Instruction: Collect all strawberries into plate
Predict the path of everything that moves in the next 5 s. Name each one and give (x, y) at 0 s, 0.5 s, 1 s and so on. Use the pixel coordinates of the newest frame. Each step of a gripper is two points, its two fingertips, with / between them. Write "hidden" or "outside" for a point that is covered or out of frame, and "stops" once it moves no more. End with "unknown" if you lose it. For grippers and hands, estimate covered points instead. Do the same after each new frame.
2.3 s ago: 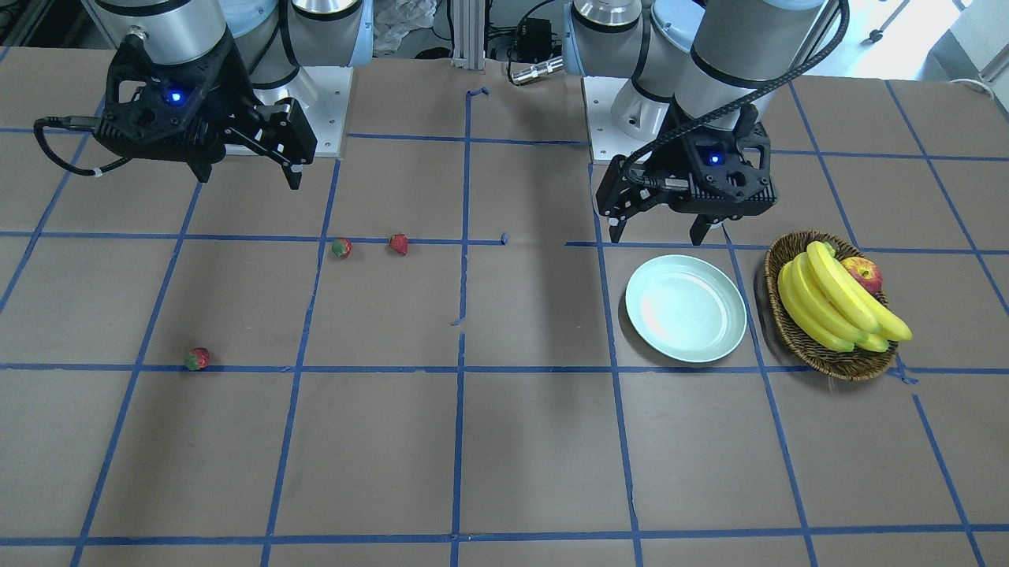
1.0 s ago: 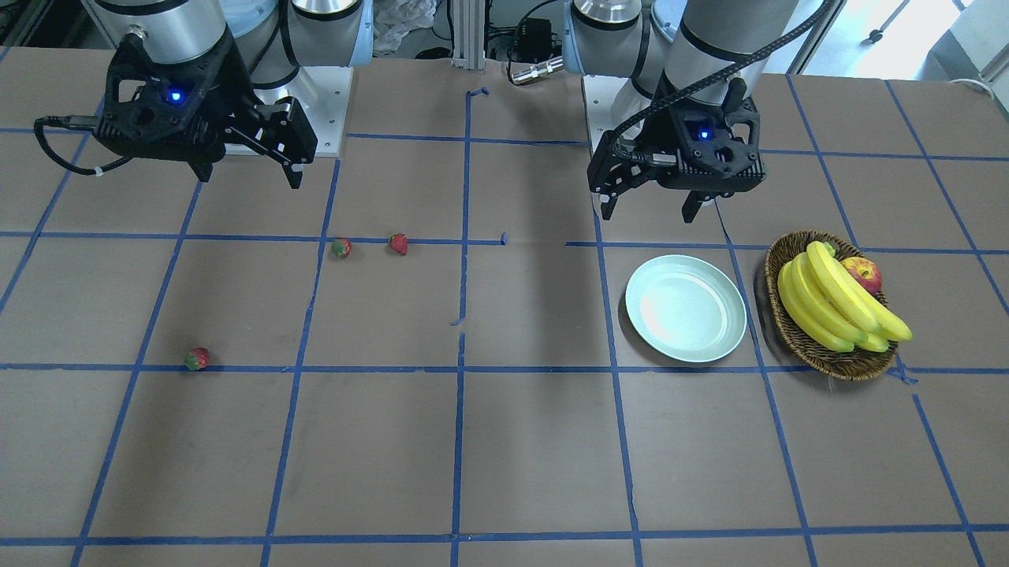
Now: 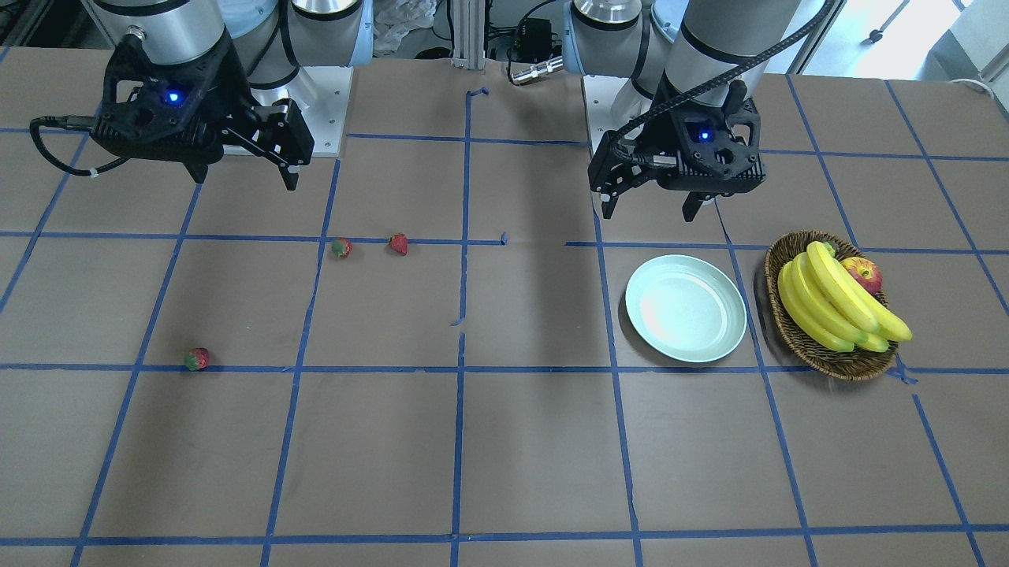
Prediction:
red strawberry: (197, 359) (197, 359) (197, 359) (197, 359) (197, 359) (197, 359) (197, 359) (199, 360) (218, 370) (306, 351) (394, 333)
robot's right gripper: (288, 183)/(205, 176) (289, 182)/(205, 175) (289, 182)/(205, 175) (247, 233)/(165, 231) (212, 331)/(140, 341) (221, 350)/(158, 362) (228, 345)/(168, 355) (220, 349)/(188, 355) (225, 362)/(205, 363) (363, 366)/(344, 362) (482, 315)/(465, 311)

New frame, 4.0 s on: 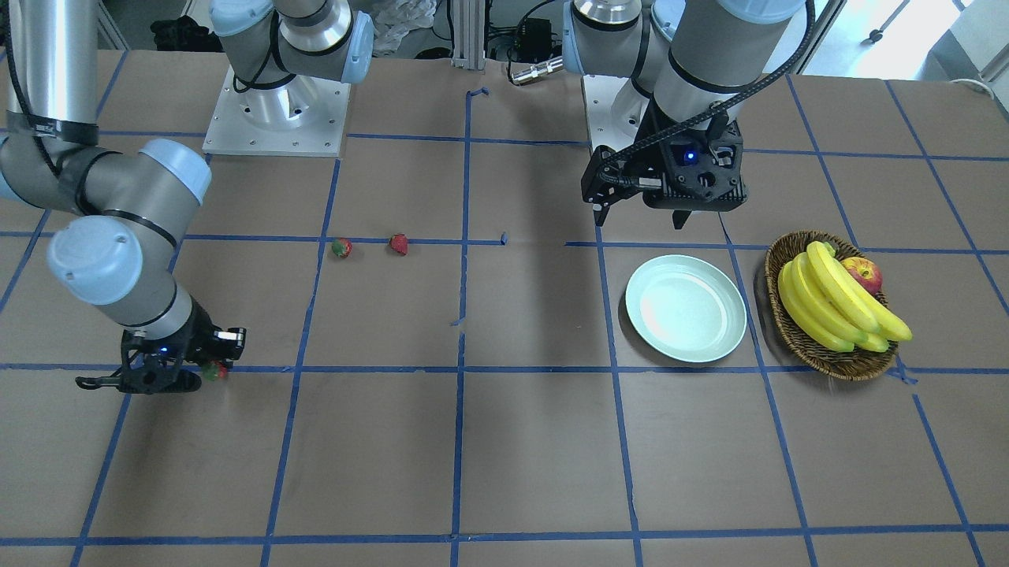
red strawberry: (218, 370) (306, 351) (394, 333) (483, 314) stops
red strawberry: (341, 247) (341, 247) (341, 247) (341, 247) hidden hidden hidden hidden hidden (358, 277) hidden
robot's right gripper: (225, 362)/(205, 363) (363, 366)/(344, 362) (482, 315)/(465, 311) (508, 299)/(480, 294) (453, 305)/(399, 293) (363, 254)/(309, 249) (355, 238)/(306, 235) (344, 248)/(322, 247) (355, 271)/(336, 269) (461, 281)/(442, 278) (521, 279)/(503, 276)

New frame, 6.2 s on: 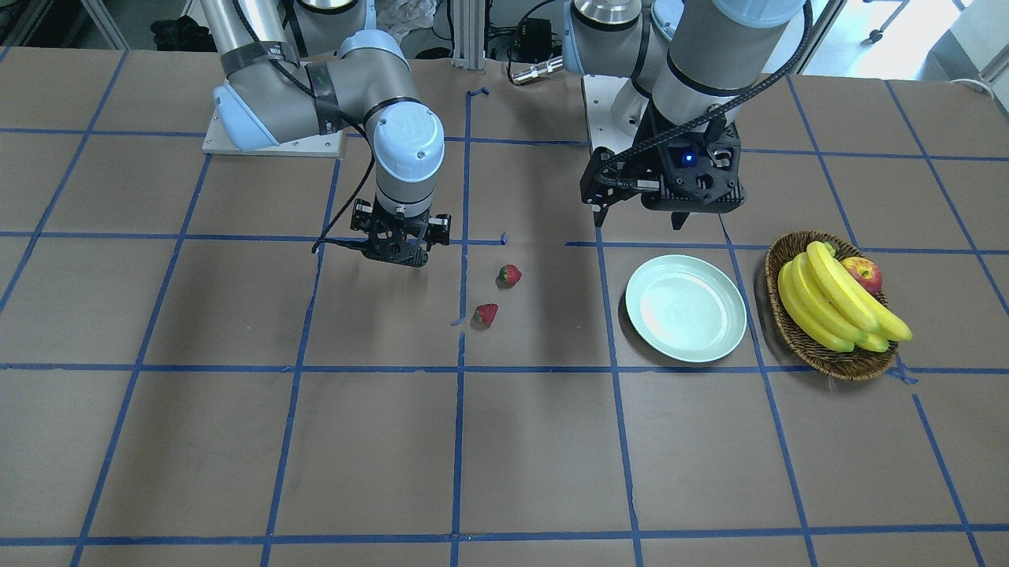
red strawberry: hidden hidden hidden hidden (485, 312) (513, 326) (536, 337) stops
robot's left gripper: (672, 224)/(601, 222) (670, 225)/(600, 223) (670, 225)/(600, 223) (670, 224)/(600, 222) (675, 223)/(605, 221) (677, 222)/(606, 219) (678, 222)/(607, 219) (678, 224)/(607, 222) (672, 228)/(602, 225) (657, 257)/(590, 254) (610, 311)/(552, 311)
robot's right gripper: (425, 245)/(373, 236) (416, 242)/(368, 235) (402, 243)/(385, 240) (431, 270)/(413, 268) (497, 308)/(479, 304) (542, 309)/(523, 305) (548, 302)/(500, 293) (404, 282)/(342, 270) (320, 215)/(244, 209) (301, 180)/(220, 177) (298, 172)/(216, 168)

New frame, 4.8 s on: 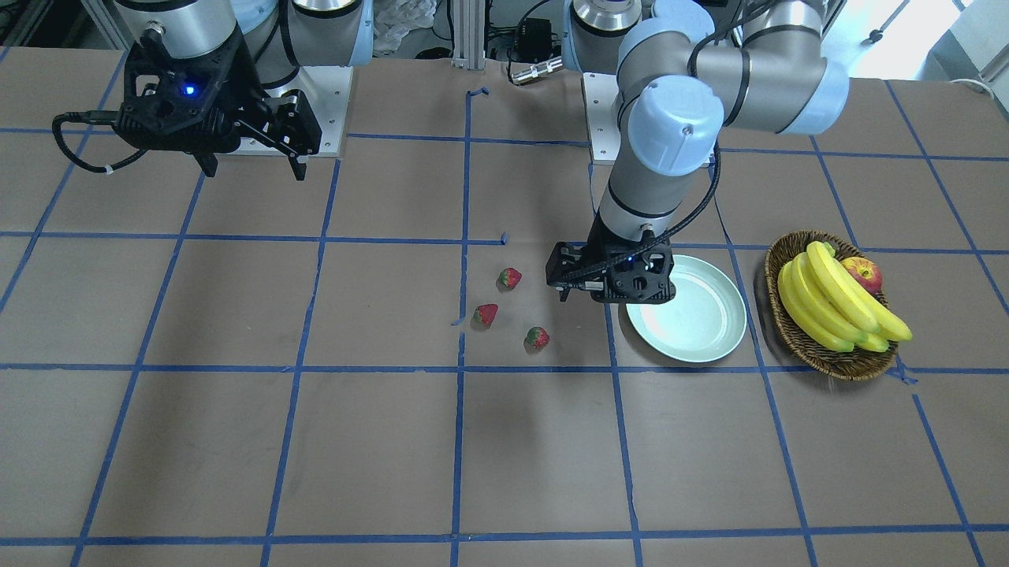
red strawberry: (536, 339) hidden hidden hidden hidden hidden hidden hidden (706, 290) hidden hidden
robot's left gripper: (626, 297)/(565, 296) (587, 332)/(533, 334) (566, 340)/(518, 340) (558, 342)/(537, 342) (651, 336)/(629, 336) (695, 307)/(663, 306) (633, 307)/(577, 305) (542, 285)/(489, 282) (529, 283)/(485, 282) (518, 285)/(499, 284) (568, 300)/(549, 299)

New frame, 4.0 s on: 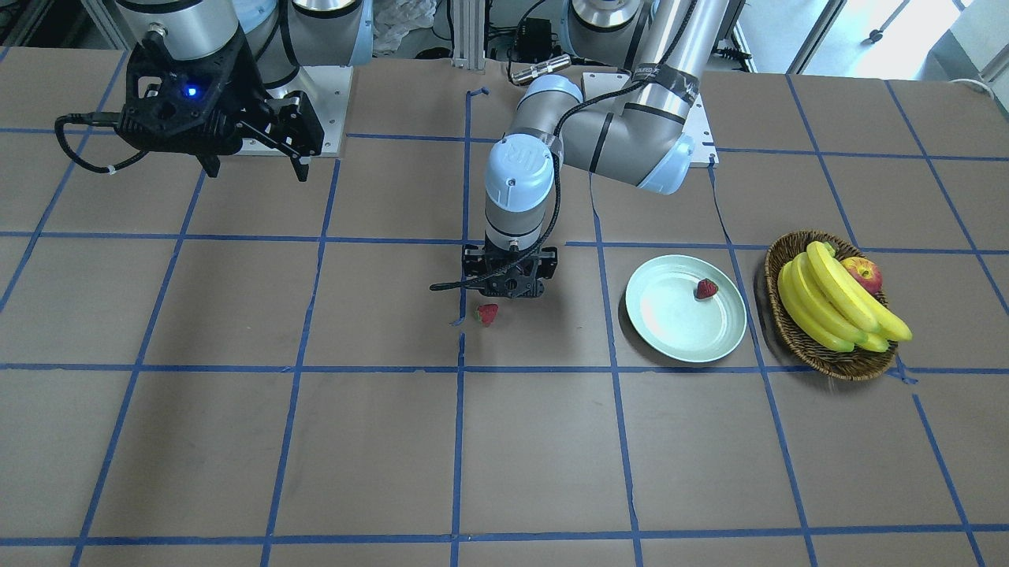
robot's left gripper: (529, 283)/(485, 282) (518, 285)/(499, 284) (568, 300)/(549, 299) (677, 307)/(657, 307) (666, 313)/(614, 313) (558, 320)/(502, 326) (515, 320)/(464, 326) (506, 319)/(474, 322) (534, 313)/(513, 315) (645, 307)/(624, 306) (673, 304)/(640, 301)

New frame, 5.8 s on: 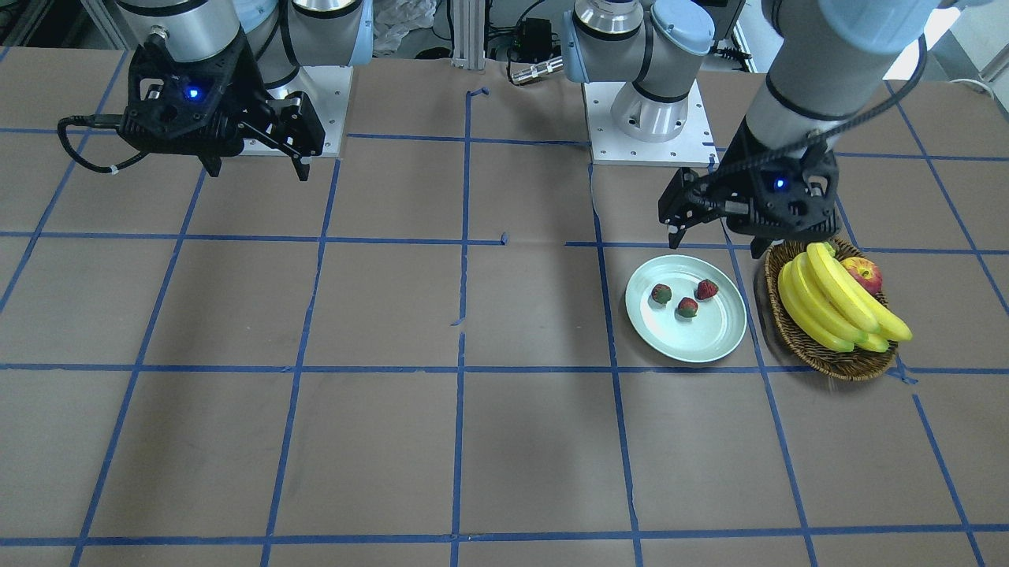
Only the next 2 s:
robot's left gripper: (748, 253)/(673, 245) (717, 208)/(638, 198) (703, 203)/(625, 200) stops
robot's right gripper: (301, 174)/(219, 169) (301, 173)/(220, 169) (301, 152)/(218, 149) (304, 160)/(221, 156) (296, 172)/(212, 168)

